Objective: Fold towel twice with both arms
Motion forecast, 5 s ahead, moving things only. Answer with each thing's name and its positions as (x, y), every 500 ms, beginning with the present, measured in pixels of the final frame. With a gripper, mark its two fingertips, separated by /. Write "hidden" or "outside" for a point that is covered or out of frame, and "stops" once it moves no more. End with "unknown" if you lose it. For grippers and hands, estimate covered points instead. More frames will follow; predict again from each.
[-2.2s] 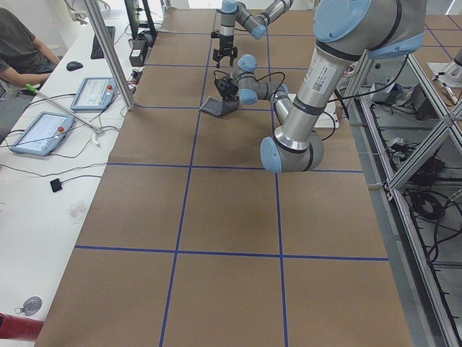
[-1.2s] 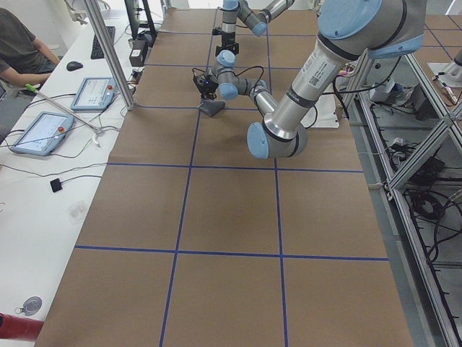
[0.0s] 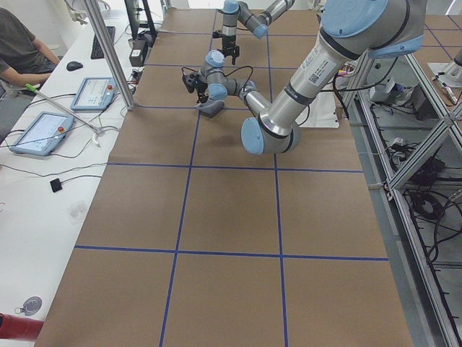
robot's left gripper: (198, 103)/(190, 89) (209, 113)/(202, 99) (219, 122)/(211, 107) stops
robot's right gripper: (222, 69)/(233, 66) (215, 83)/(226, 80) (207, 93)/(213, 89) (203, 98)/(205, 94) (203, 98)/(203, 95) (204, 99)/(204, 97) (205, 100)/(205, 98) (205, 99)/(205, 99) (205, 98)/(205, 98) (208, 94)/(208, 94) (209, 95)/(209, 95)

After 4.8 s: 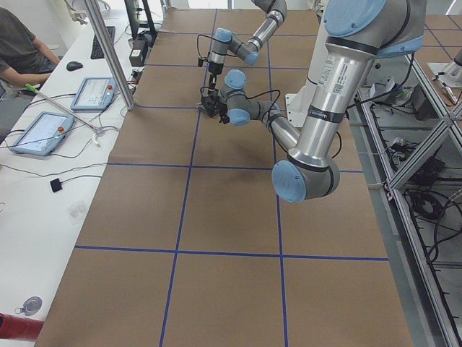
robot's left gripper: (220, 122)/(212, 106) (220, 121)/(211, 106) (215, 112)/(207, 97) (208, 102)/(201, 87) (209, 102)/(203, 87) (209, 108)/(202, 93) (209, 109)/(202, 94) (209, 103)/(203, 88) (216, 105)/(210, 90) (217, 105)/(211, 91) (219, 98)/(213, 83)
robot's right gripper: (209, 95)/(209, 95) (209, 95)/(209, 95) (209, 96)/(209, 93) (208, 85)/(208, 80) (210, 67)/(209, 63) (211, 60)/(210, 57) (211, 59)/(210, 56) (211, 59)/(210, 56) (211, 59)/(210, 55) (210, 58)/(210, 54) (210, 54)/(210, 51)

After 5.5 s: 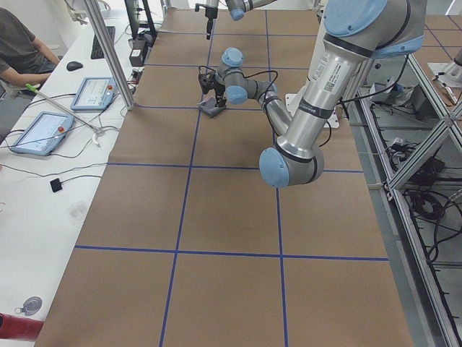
robot's left gripper: (216, 107)/(211, 91) (206, 136)/(208, 122) (203, 179)/(211, 162) (220, 210)/(226, 188) (223, 218)/(227, 195) (223, 230)/(226, 207) (217, 235)/(217, 211) (216, 234)/(216, 210) (215, 229)/(217, 205) stops
robot's right gripper: (209, 40)/(210, 37) (215, 29)/(214, 25) (218, 18)/(217, 13) (220, 17)/(219, 11) (222, 16)/(222, 10) (222, 15)/(222, 10) (221, 15)/(221, 9) (224, 14)/(223, 8) stops

